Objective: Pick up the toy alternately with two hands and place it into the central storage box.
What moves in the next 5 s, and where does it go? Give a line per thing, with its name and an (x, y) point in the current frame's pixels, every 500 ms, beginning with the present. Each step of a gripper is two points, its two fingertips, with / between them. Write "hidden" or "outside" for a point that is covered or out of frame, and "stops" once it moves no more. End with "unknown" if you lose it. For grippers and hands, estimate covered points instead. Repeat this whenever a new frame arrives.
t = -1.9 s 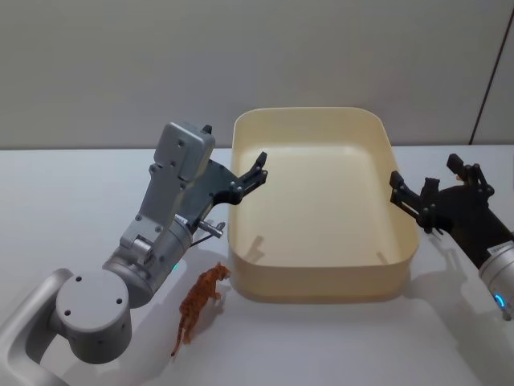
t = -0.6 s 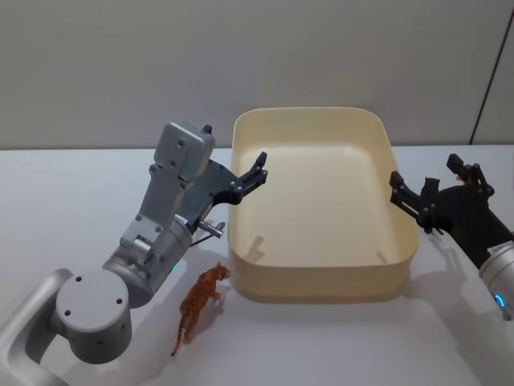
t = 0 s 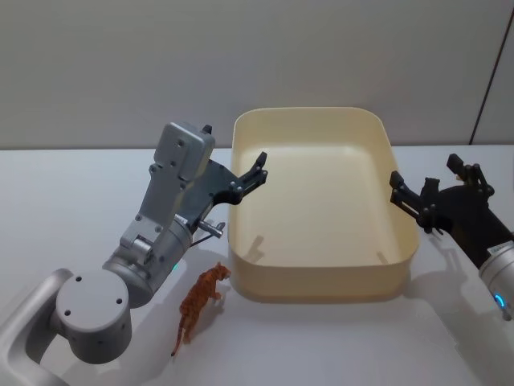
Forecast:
tan toy lioness: (469, 203) (469, 203) (469, 203) (469, 203) (469, 203) (464, 202) (459, 193) (471, 171) (460, 146) (410, 140) (299, 244)
right gripper: (395, 174)/(453, 157) (436, 174)/(495, 160) (474, 187)/(512, 179) (460, 200)/(508, 194) (447, 205)/(497, 199) (443, 198)/(479, 194) (450, 191)/(474, 188) (462, 169)/(487, 165) (451, 145)/(476, 137) (402, 141)/(425, 130) (318, 153)/(352, 135)

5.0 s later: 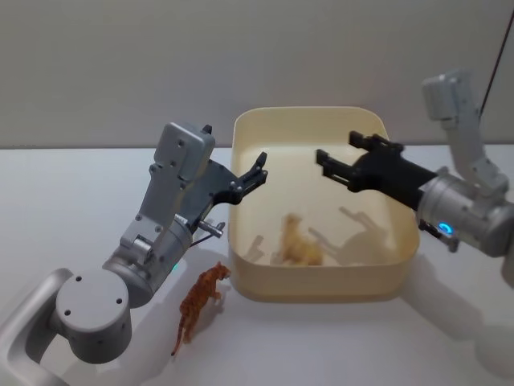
tan toy lioness: (299, 244) (281, 254) stops
black toy panther: (423, 201) (423, 201) (423, 201) (423, 201) (423, 201) (423, 201) (423, 201) (423, 201) (423, 201) (425, 200) (432, 191)
right gripper: (318, 153)/(352, 135) (321, 150)/(364, 128) (390, 142)/(438, 125) (427, 165)/(477, 149) (441, 189)/(493, 174) (429, 200)/(479, 182) (413, 200)/(462, 181) (407, 190)/(453, 174) (408, 186)/(444, 174) (416, 184)/(435, 176) (425, 174)/(441, 166)

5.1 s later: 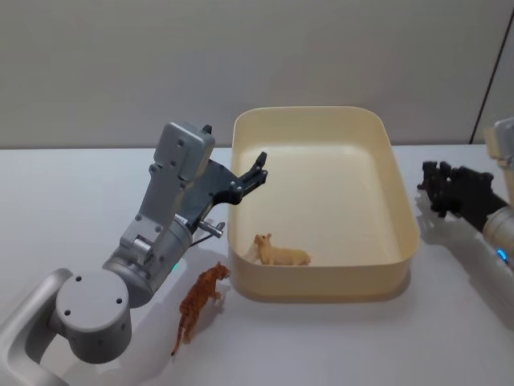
black toy panther: (434, 188) (442, 143) (418, 142) (371, 168) (325, 195) (306, 206) stops
left gripper: (208, 127)/(264, 154) (208, 127)/(264, 154) (208, 127)/(264, 154) (208, 127)/(264, 154) (208, 127)/(264, 154) (208, 127)/(264, 154) (203, 135)/(260, 161) (184, 161)/(243, 185) (169, 195)/(227, 219) (175, 227)/(230, 254) (175, 251)/(226, 279)
right gripper: (426, 171)/(443, 163) (436, 126)/(454, 117) (418, 112)/(441, 100) (382, 120)/(414, 101) (347, 127)/(386, 102) (366, 123)/(412, 96) (404, 114)/(453, 90) (415, 111)/(465, 88) (419, 110)/(469, 88) stops

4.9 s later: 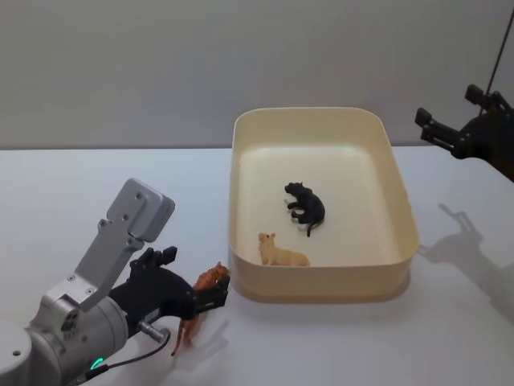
orange toy tiger: (200, 302) (200, 302) (200, 302) (199, 299) (197, 294) (182, 257) (164, 185) (179, 104) (220, 64) (266, 66) (295, 93)
left gripper: (173, 249)/(226, 277) (182, 260)/(224, 283) (191, 271)/(222, 288) (194, 273)/(218, 287) (194, 270)/(214, 281) (178, 236)/(197, 245) (158, 167)/(178, 175) (171, 85)/(191, 95) (214, 44)/(231, 57) (264, 45)/(277, 61) (298, 65)/(311, 85)

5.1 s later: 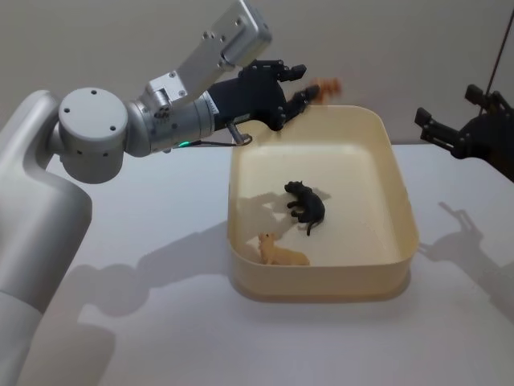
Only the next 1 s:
orange toy tiger: (300, 98) (292, 205) (292, 205)
left gripper: (304, 69)/(317, 89) (308, 65)/(333, 107) (308, 63)/(336, 115)

